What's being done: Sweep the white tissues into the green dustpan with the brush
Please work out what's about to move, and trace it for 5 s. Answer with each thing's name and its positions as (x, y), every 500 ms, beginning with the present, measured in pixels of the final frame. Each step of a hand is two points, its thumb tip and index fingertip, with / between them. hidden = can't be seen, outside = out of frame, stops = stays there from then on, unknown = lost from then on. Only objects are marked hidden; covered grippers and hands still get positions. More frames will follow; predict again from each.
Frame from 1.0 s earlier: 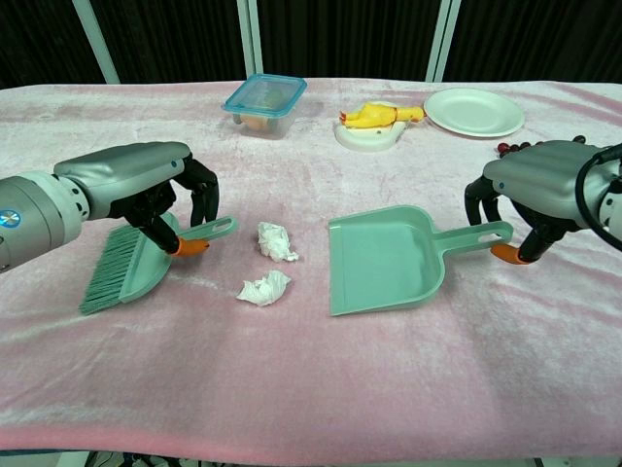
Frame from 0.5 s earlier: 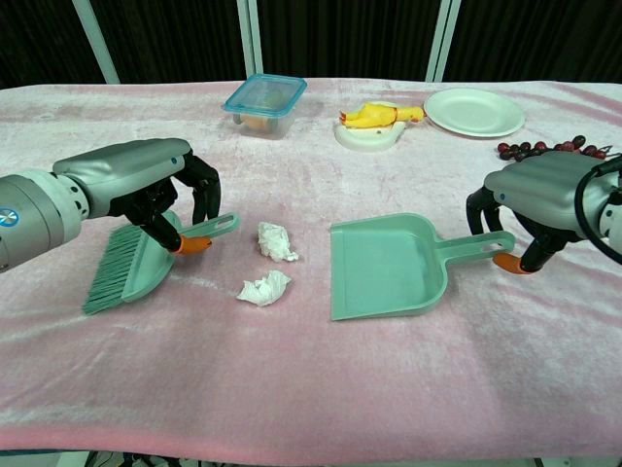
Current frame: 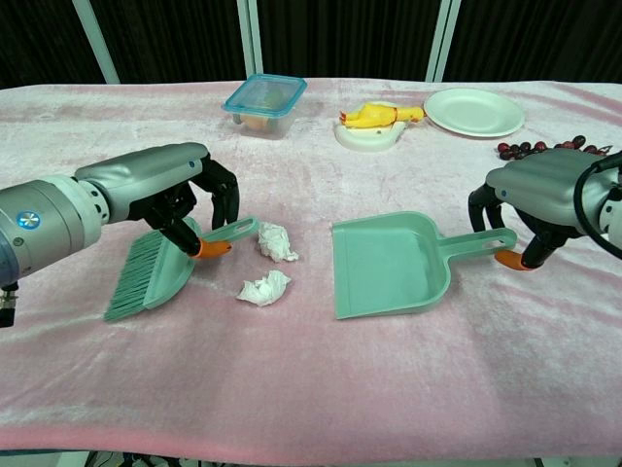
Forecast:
green hand brush: (165, 264) (203, 267) (272, 261) (395, 225) (331, 211) (324, 225) (393, 234) (419, 205) (347, 162) (231, 125) (203, 133)
green dustpan: (398, 263) (396, 260) (397, 261) (399, 260) (397, 261) (397, 261) (398, 263) (395, 267) (393, 270) (388, 275) (393, 287)
crumpled white tissue: (276, 242) (276, 242) hidden (339, 236) (336, 239) (335, 240) hidden hidden (406, 253) (399, 258) (402, 268)
crumpled white tissue: (264, 289) (264, 289) hidden (348, 288) (342, 285) (345, 286) (374, 289) (405, 290) (398, 293) (394, 297) (402, 312)
left robot hand: (230, 247)/(231, 224) (269, 248)/(268, 226) (340, 239)/(337, 216) (467, 196)/(461, 171) (396, 182)/(391, 157) (387, 197)/(382, 174) (463, 205)/(456, 180) (492, 168)/(484, 143) (412, 124)/(407, 99) (290, 90)/(287, 64) (260, 98)/(258, 74)
right robot hand: (495, 255)/(480, 233) (491, 251)/(476, 229) (493, 254)/(478, 232) (496, 250)/(481, 228) (494, 256)/(479, 233) (494, 255)/(479, 232) (495, 258)/(480, 234) (493, 268)/(479, 244) (491, 270)/(477, 246) (485, 275)/(470, 251) (494, 284)/(465, 248)

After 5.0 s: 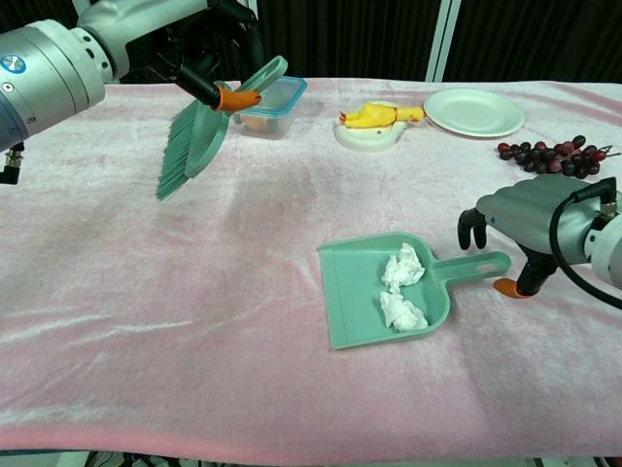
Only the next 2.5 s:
green hand brush: (203, 133) (174, 161) (107, 215) (87, 260) (83, 269) (83, 269)
left robot hand: (260, 98)/(258, 74) (236, 139)/(236, 116) (180, 216)/(194, 187) (147, 265)/(180, 218) (137, 245)/(176, 184) outside
right robot hand: (494, 284)/(465, 248) (513, 287)/(466, 219) (542, 269)/(492, 198) (552, 264)/(502, 193) (585, 240)/(531, 171) outside

